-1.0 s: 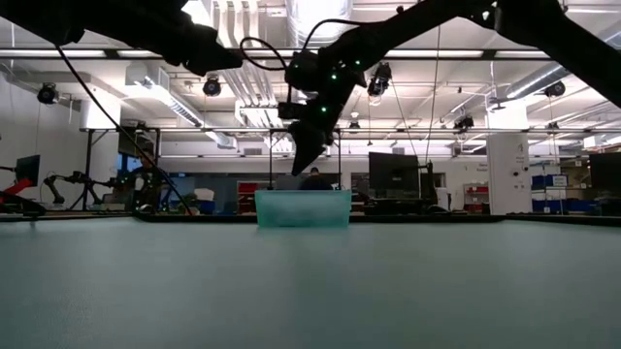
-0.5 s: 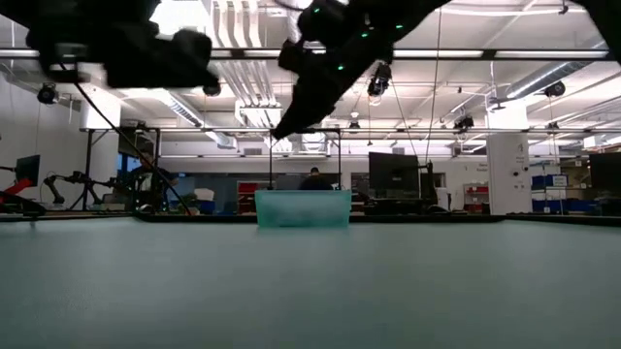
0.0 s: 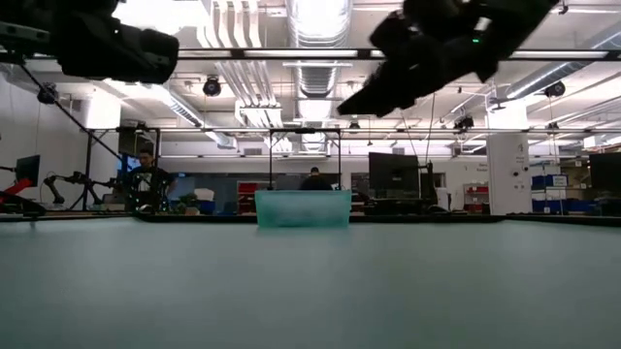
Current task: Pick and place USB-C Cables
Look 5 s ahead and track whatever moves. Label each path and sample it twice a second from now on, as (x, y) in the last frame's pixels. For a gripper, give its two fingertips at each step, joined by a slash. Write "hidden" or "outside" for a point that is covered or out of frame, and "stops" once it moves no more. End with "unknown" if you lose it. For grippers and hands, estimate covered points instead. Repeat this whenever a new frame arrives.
robot's left gripper: (152, 66)/(150, 65) (131, 51)/(131, 51) (110, 42)/(110, 42) (112, 47)/(112, 47) (116, 52)/(116, 52) (117, 57)/(117, 57) stops
robot's right gripper: (338, 108)/(336, 110) (407, 71)/(403, 74) (445, 74)/(442, 76) (463, 78)/(460, 79) (480, 64)/(476, 65) (484, 57)/(479, 59) (482, 66)/(478, 68) (473, 116)/(472, 117) (479, 109)/(476, 110) (476, 112)/(474, 113) (475, 117)/(473, 117)

